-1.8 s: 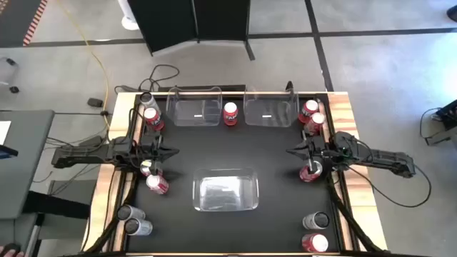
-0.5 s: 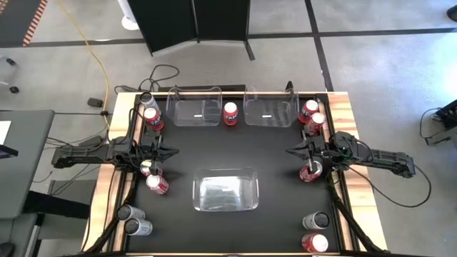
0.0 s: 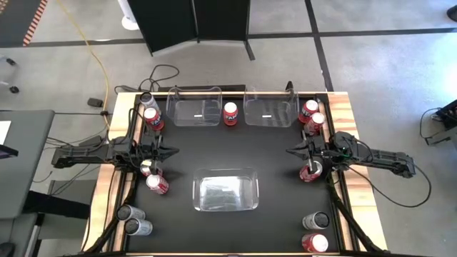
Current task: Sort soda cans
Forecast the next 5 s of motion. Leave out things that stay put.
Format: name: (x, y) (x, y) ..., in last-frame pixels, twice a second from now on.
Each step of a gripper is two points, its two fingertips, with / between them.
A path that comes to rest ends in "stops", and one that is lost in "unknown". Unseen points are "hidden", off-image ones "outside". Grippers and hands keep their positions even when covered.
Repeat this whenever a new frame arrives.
robot's left gripper: (180, 152)/(180, 152) (179, 146)/(179, 146) (171, 125)/(172, 128) (168, 105)/(170, 108) (150, 99)/(160, 103) (141, 100)/(154, 103) (139, 96)/(153, 99) (141, 100)/(154, 96) (143, 102)/(156, 100) (144, 101)/(157, 102) (147, 104)/(162, 103)
robot's right gripper: (286, 151)/(286, 150) (286, 151)/(286, 150) (299, 142)/(299, 141) (304, 131)/(303, 130) (297, 126)/(297, 126) (285, 119)/(285, 119) (280, 118)/(279, 116) (275, 120)/(277, 118) (274, 121)/(278, 118) (278, 110)/(278, 108) (275, 120)/(276, 116)

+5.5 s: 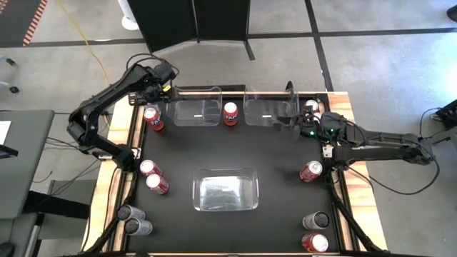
silver soda can: (150, 104) (150, 104) (150, 104) (150, 104) (150, 104) (150, 104) (150, 104) (151, 105) (153, 102) (163, 90) (175, 83)
robot's left gripper: (148, 103)/(164, 102) (148, 100)/(164, 99) (139, 102)/(157, 97) (139, 100)/(155, 90) (144, 107)/(157, 96) (143, 102)/(154, 90) (144, 100)/(152, 92) (145, 102)/(155, 96) (145, 97)/(156, 92) (148, 75)/(159, 71) (176, 71)/(188, 73)
robot's right gripper: (273, 124)/(278, 118) (273, 125)/(278, 117) (272, 125)/(277, 118) (267, 127)/(273, 120) (267, 127)/(273, 120) (267, 129)/(273, 121) (268, 129)/(273, 122) (268, 133)/(273, 127) (268, 133)/(273, 128) (267, 129)/(271, 125) (267, 129)/(271, 126)

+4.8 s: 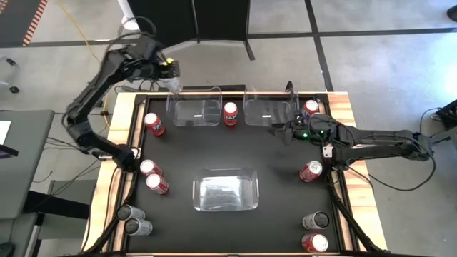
silver soda can: (171, 81) (181, 86) (188, 90) (184, 93) (180, 96) stops
robot's left gripper: (163, 72)/(175, 71) (188, 76)/(199, 79) (184, 83)/(194, 87) (178, 88)/(189, 90) (174, 88)/(187, 91) (163, 78)/(178, 82) (163, 99)/(175, 108) (172, 120)/(180, 132) (179, 120)/(186, 134) (152, 152)/(158, 167) (139, 186)/(154, 195)
robot's right gripper: (267, 129)/(271, 125) (267, 129)/(271, 127) (267, 134)/(272, 131) (268, 135)/(273, 133) (268, 134)/(273, 132) (269, 127)/(274, 126) (270, 116)/(274, 116) (270, 123)/(271, 123) (288, 105)/(294, 107) (274, 124)/(281, 123) (267, 137)/(274, 133)

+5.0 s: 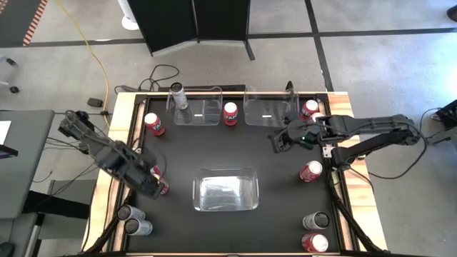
robot's left gripper: (139, 186)/(154, 195) (125, 206)/(144, 209) (116, 209)/(135, 214) (129, 227)/(147, 233) (126, 226)/(145, 232) (119, 221)/(138, 228) (120, 224)/(140, 230) (123, 223)/(142, 229) (125, 225)/(143, 232) (129, 227)/(143, 232) (143, 221)/(156, 228)
robot's right gripper: (267, 137)/(274, 133) (264, 147)/(270, 141) (260, 154)/(266, 148) (259, 155)/(266, 148) (259, 154)/(265, 148) (258, 155)/(264, 148) (258, 155)/(264, 148) (258, 155)/(263, 148) (258, 158)/(264, 151) (258, 159)/(263, 152) (260, 166)/(264, 159)

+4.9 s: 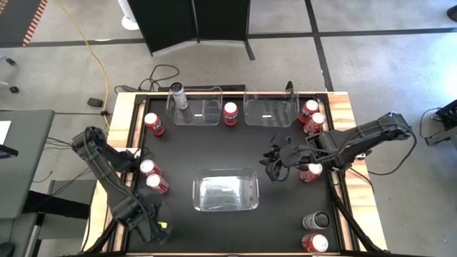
silver soda can: hidden (173, 197) (191, 152) (189, 108) (180, 99) (177, 101) (175, 106) (176, 107) (176, 108) stops
robot's left gripper: (140, 228)/(154, 234) (166, 188)/(178, 196) (183, 148)/(194, 155) (172, 100)/(183, 105) (171, 95)/(181, 101) (165, 100)/(175, 106) (167, 105)/(177, 111) (169, 102)/(180, 108) (166, 103)/(177, 109) (166, 102)/(178, 108) (161, 100)/(174, 107)
robot's right gripper: (259, 163)/(263, 157) (263, 176)/(267, 169) (267, 177)/(270, 170) (262, 161)/(267, 156) (260, 150)/(266, 145) stops

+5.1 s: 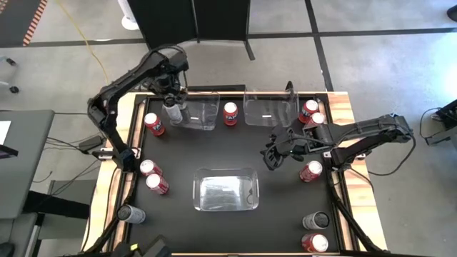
robot's left gripper: (161, 96)/(174, 103) (162, 94)/(176, 101) (189, 113)/(197, 124) (186, 120)/(191, 135) (172, 110)/(174, 129) (161, 130)/(164, 145) (146, 177)/(150, 188) (128, 196)/(137, 206) (124, 203)/(138, 211) (119, 204)/(132, 213) (122, 206)/(135, 216)
robot's right gripper: (260, 153)/(266, 146) (259, 155)/(264, 148) (255, 157)/(259, 150) (256, 167)/(260, 159) (257, 176)/(260, 169) (251, 160)/(255, 153) (251, 156)/(256, 151) (252, 157)/(257, 151) (253, 163)/(258, 156) stops

